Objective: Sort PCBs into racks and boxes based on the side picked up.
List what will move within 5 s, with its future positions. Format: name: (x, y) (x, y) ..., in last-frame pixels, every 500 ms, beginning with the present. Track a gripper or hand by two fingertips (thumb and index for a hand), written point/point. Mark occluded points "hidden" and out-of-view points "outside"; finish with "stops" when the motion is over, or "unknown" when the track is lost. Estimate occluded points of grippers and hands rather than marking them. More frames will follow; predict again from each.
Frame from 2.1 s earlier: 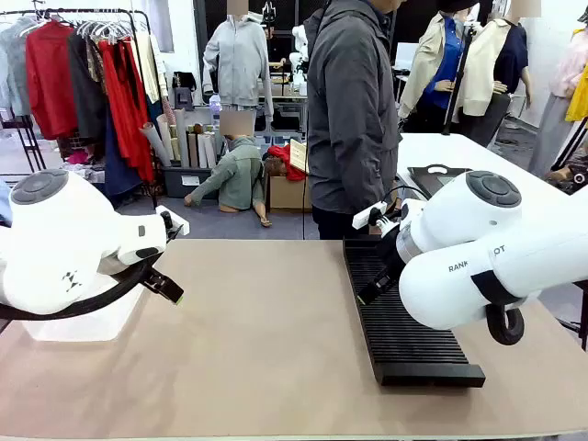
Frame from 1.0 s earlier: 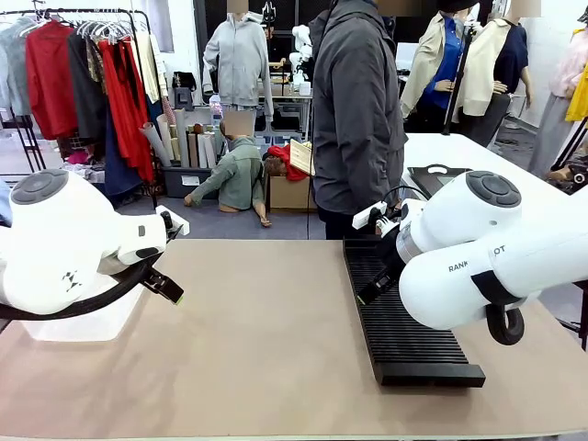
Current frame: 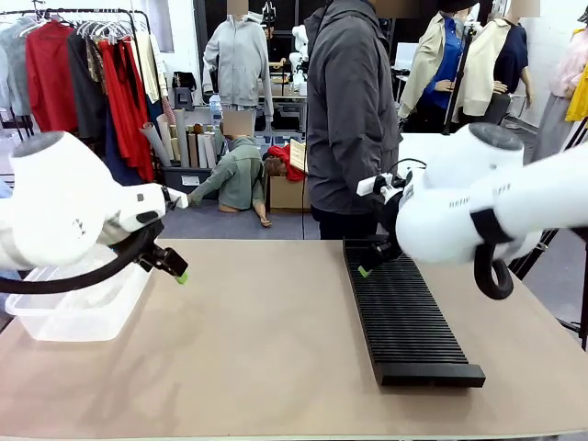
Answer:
black tray with handles: hidden (452, 186) (452, 183) (449, 172) (421, 161) (365, 181) (297, 198) (265, 208) (262, 213) (264, 217) (268, 219)
green circuit board: hidden hidden hidden hidden hidden (348, 188) (273, 202) (237, 211) (235, 213) (241, 212) (245, 207)
green circuit board: hidden hidden hidden hidden hidden (381, 181) (322, 201) (291, 212) (288, 217) (289, 220) (292, 220)
hand on the left: outside (472, 202)/(467, 213) (488, 185)/(494, 193) (477, 173)/(485, 182) (417, 168)/(420, 175) (324, 186)/(320, 193) (234, 196)/(228, 202) (224, 196)/(204, 203) (240, 197)/(214, 203) (244, 204)/(223, 207) (245, 196)/(233, 200)
hand on the right: outside (404, 150)/(410, 149) outside (433, 147)/(441, 147) (418, 144)/(426, 144) (402, 167)/(410, 172) (358, 189)/(363, 200) (330, 201)/(334, 214) (324, 205)/(330, 218) (321, 208)/(331, 220) (316, 206)/(333, 219)
robot's left gripper: (183, 280)/(153, 268) (176, 238)/(149, 242) (134, 184)/(122, 210) (79, 171)/(77, 203) (66, 172)/(67, 205) stops
robot's right gripper: (392, 256)/(362, 270) (404, 238)/(375, 233) (424, 208)/(419, 177) (463, 201)/(482, 165) (466, 204)/(486, 168) stops

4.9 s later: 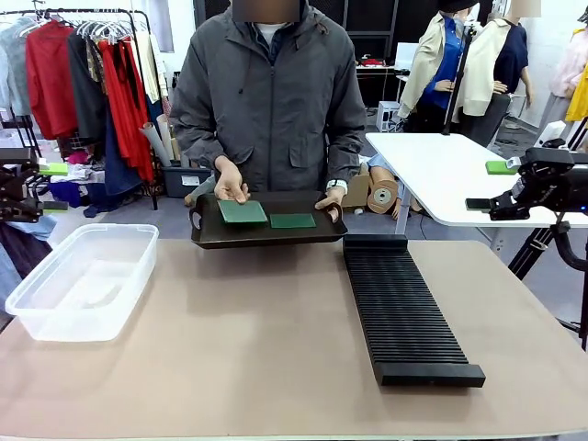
black tray with handles: (268, 220) (266, 218) (261, 218) (254, 223) (257, 224) (263, 228) (269, 229) stops
green circuit board: (243, 211) (252, 189) (257, 182) (257, 186) (258, 190) (256, 193) (260, 197) (262, 196) (266, 194) (271, 198) (275, 202)
green circuit board: (292, 220) (290, 218) (285, 216) (277, 219) (278, 222) (283, 227) (290, 228) stops
hand on the left: (243, 201)/(231, 204) (252, 177)/(240, 183) (259, 169)/(247, 176) (260, 172)/(248, 179) (260, 175)/(248, 183) (259, 178)/(247, 186) (263, 181)/(252, 189) (266, 180)/(254, 187) (269, 179)/(257, 186) (275, 183)/(262, 190) (279, 185)/(266, 193)
hand on the right: (317, 207)/(334, 220) (312, 203)/(329, 214) (308, 201)/(325, 211) (304, 204)/(320, 215) (307, 207)/(323, 220) (312, 211)/(329, 226) (320, 213)/(336, 229) stops
robot's right gripper: (467, 204)/(486, 169) (467, 204)/(486, 169) (467, 204)/(486, 169) (467, 204)/(486, 169) (467, 204)/(486, 169) (456, 206)/(475, 171) (416, 212)/(429, 179) (386, 218)/(393, 186) (366, 218)/(369, 187) (344, 214)/(345, 185) (326, 214)/(326, 185)

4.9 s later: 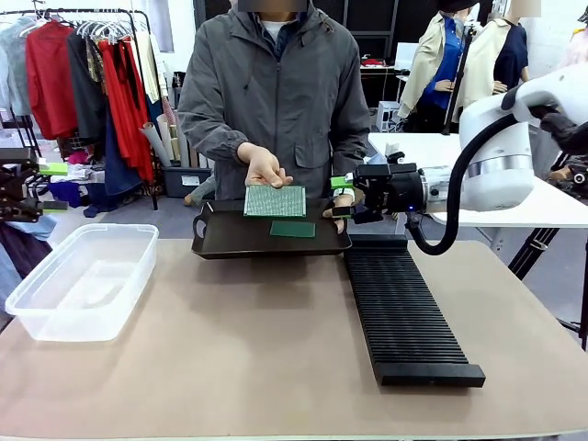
black tray with handles: (271, 229) (270, 229) (269, 231) (267, 231) (265, 230) (265, 229) (266, 229) (266, 229) (265, 229) (262, 229) (257, 227)
green circuit board: (293, 229) (292, 230) (291, 231) (289, 231) (288, 231) (288, 230) (288, 229) (287, 229) (286, 229) (283, 228) (279, 227)
hand on the left: (278, 185)/(266, 192) (280, 187)/(267, 195) (280, 190)/(267, 197) (278, 193)/(265, 200) (274, 194)/(261, 200) (271, 193)/(258, 199) (267, 193)/(255, 199) (268, 193)/(256, 199) (262, 191)/(249, 198) (242, 196)/(230, 202) (216, 206)/(206, 210)
hand on the right: (324, 214)/(340, 231) (324, 214)/(340, 232) (323, 216)/(338, 233) (321, 217)/(337, 234) (320, 216)/(335, 234) (319, 215)/(335, 232) (320, 214)/(335, 231) (319, 214)/(334, 231) (318, 214)/(333, 231) (316, 214)/(330, 230) (313, 214)/(325, 228)
robot's right gripper: (330, 213)/(330, 184) (315, 214)/(314, 186) (299, 212)/(298, 184) (287, 211)/(286, 182) (281, 207)/(281, 187) (278, 203)/(278, 199) stops

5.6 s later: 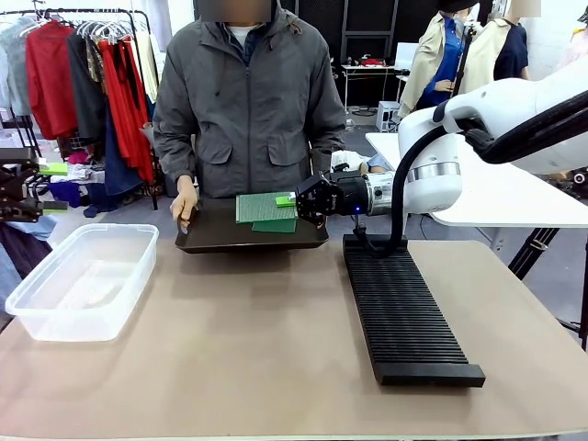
green circuit board: (266, 208) (267, 208) (273, 206) (303, 196) (338, 196) (366, 207) (380, 218) (382, 226) (390, 234) (390, 243) (390, 253)
robot's right gripper: (277, 204)/(277, 203) (277, 204)/(277, 203) (279, 203)/(279, 202) (309, 193)/(309, 193) (347, 191)/(347, 191) (375, 203)/(375, 203) (390, 215)/(390, 215) (391, 224)/(391, 224) (399, 233)/(399, 233) (399, 242)/(399, 242) (398, 254)/(398, 255)

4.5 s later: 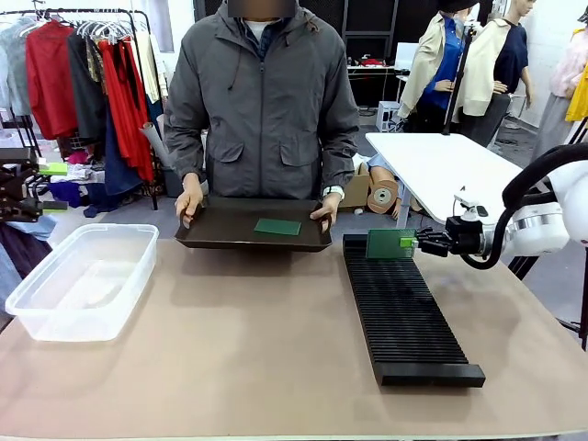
green circuit board: (390, 243) (390, 253) stops
robot's right gripper: (399, 242)/(399, 242) (398, 254)/(398, 255) stops

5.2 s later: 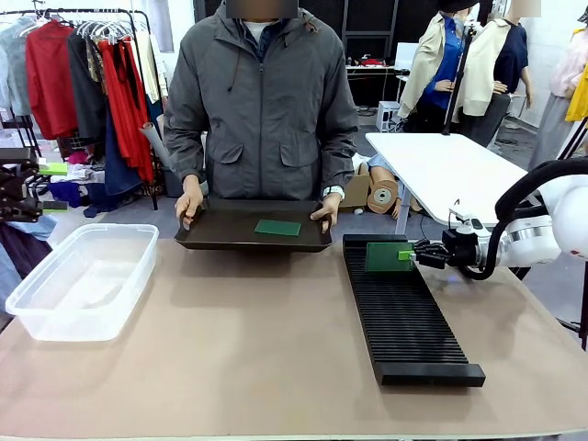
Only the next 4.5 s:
hand on the right: (311, 217)/(324, 231) (313, 213)/(331, 225) (316, 210)/(337, 220) (295, 211)/(323, 223) (267, 213)/(304, 229) (277, 214)/(303, 225) (286, 214)/(302, 220) (288, 215)/(296, 217) (290, 215)/(296, 217) (280, 207)/(287, 211)
robot's right gripper: (397, 255)/(398, 255) (397, 255)/(398, 255) (397, 258)/(398, 258) (398, 258)/(398, 258) (396, 250)/(400, 256) (398, 244)/(404, 256) stops

